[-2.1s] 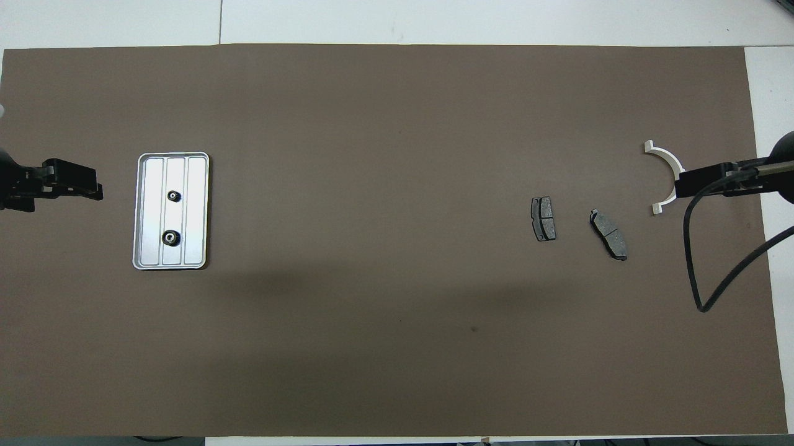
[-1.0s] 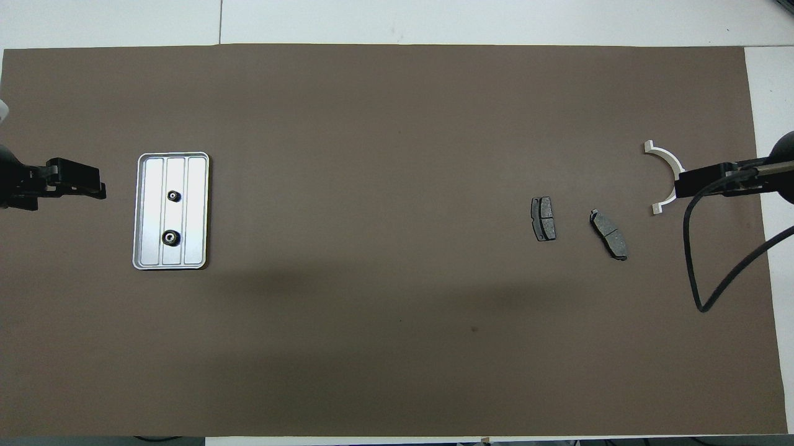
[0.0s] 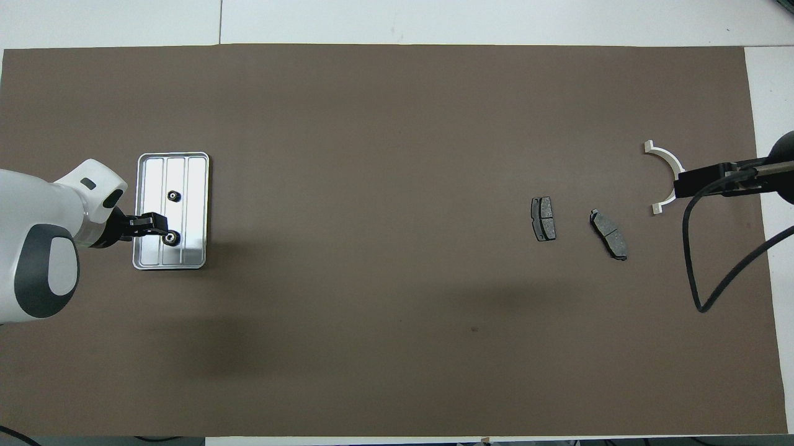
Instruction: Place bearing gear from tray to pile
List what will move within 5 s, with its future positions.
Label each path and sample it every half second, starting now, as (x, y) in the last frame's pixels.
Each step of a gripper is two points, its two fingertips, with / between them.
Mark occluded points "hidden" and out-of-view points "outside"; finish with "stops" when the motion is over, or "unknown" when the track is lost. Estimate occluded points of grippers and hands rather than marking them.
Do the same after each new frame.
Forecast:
larger black bearing gear: (171, 238) (171, 238) (171, 238) (171, 238) (179, 230) (211, 219) (319, 207) hidden (360, 198) stops
robot's left gripper: (161, 228)/(127, 233) (178, 228)/(151, 233) (179, 228)/(152, 233) (179, 229)/(153, 234) (178, 231)/(162, 233) (217, 205)/(201, 210) (345, 193)/(331, 200) (363, 190)/(350, 198) (316, 156)/(279, 179) (185, 167)/(145, 178) (183, 179)/(160, 185)
robot's right gripper: (753, 182)/(681, 188) (750, 182)/(678, 189) (749, 183)/(676, 190) (745, 183)/(672, 191) (742, 183)/(669, 192) (733, 186)/(661, 195) (732, 186)/(660, 196) (732, 187)/(660, 196) (726, 189)/(655, 198) (656, 208)/(585, 206) (497, 222)/(440, 203)

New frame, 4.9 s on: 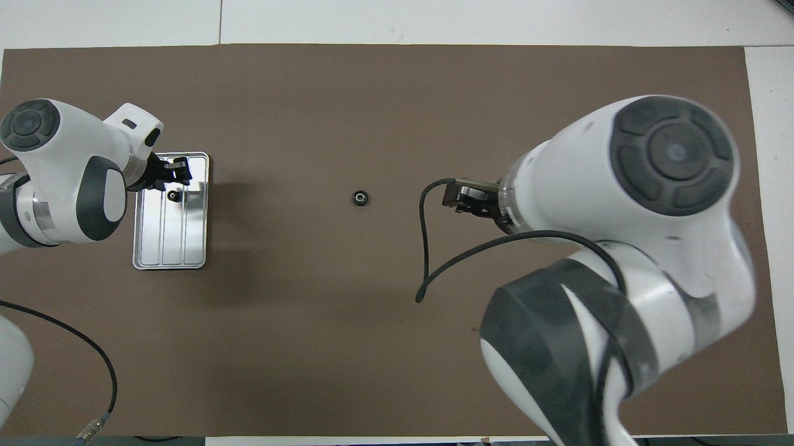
smaller black bearing gear: (174, 196) (174, 196) (174, 196) (174, 196) (174, 196) (160, 191) (154, 192) (169, 189) (247, 189) (316, 193) hidden
robot's left gripper: (183, 179)/(161, 184) (177, 186)/(154, 191) (176, 191)/(158, 195) (176, 191)/(160, 194) (174, 193)/(163, 195) (162, 187)/(151, 190) (156, 188)/(144, 191) (162, 186)/(151, 190) (235, 180)/(224, 185) (355, 186)/(346, 192) (374, 191)/(365, 197)
robot's right gripper: (522, 222)/(461, 205) (429, 228)/(383, 210) (400, 220)/(359, 205) (391, 210)/(351, 196) (385, 213)/(346, 200) (383, 209)/(348, 196) (367, 203)/(353, 197) (374, 199)/(360, 193) (474, 144)/(455, 144) (607, 110)/(588, 114) (583, 135)/(566, 139)

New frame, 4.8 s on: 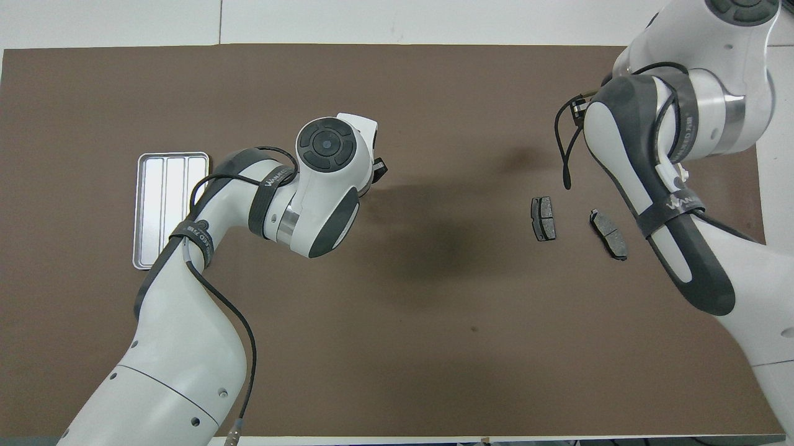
robot's left gripper: (360, 185)/(350, 191) (378, 197)/(368, 202) (373, 201)/(364, 207) (377, 189)/(346, 208) (250, 148)/(203, 176) (82, 187)/(16, 210) (60, 201)/outside (66, 191)/outside stops
robot's right gripper: (600, 118)/(582, 122) (577, 142)/(562, 146) (576, 144)/(561, 148) (573, 145)/(559, 148) (570, 148)/(539, 154) (502, 173)/(451, 168) (423, 217)/(377, 199) (393, 228)/(353, 212) (397, 223)/(359, 207) (394, 221)/(366, 209) (380, 214)/(369, 209)

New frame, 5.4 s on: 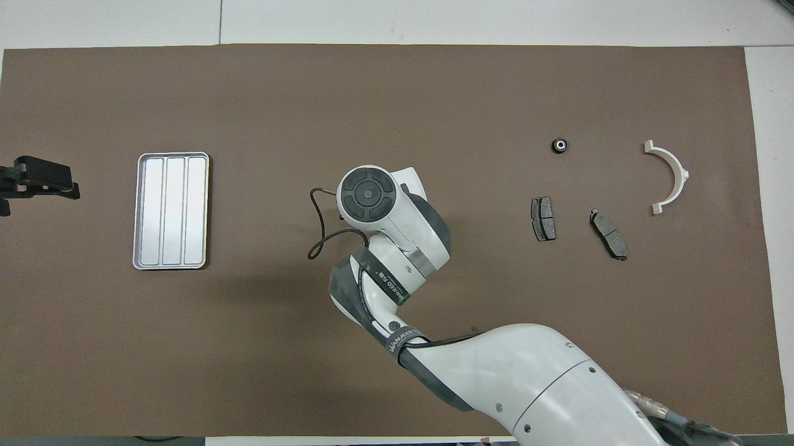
robot's right gripper: (399, 204)/(389, 200) (559, 136)/(546, 138) (627, 128)/(615, 131) (604, 137)/(594, 139) (603, 135)/(589, 139) (620, 122)/(572, 135) (672, 139)/(609, 156) (733, 169)/(661, 185) (764, 181)/(693, 190) (762, 179)/(690, 186) (759, 181)/(688, 185)

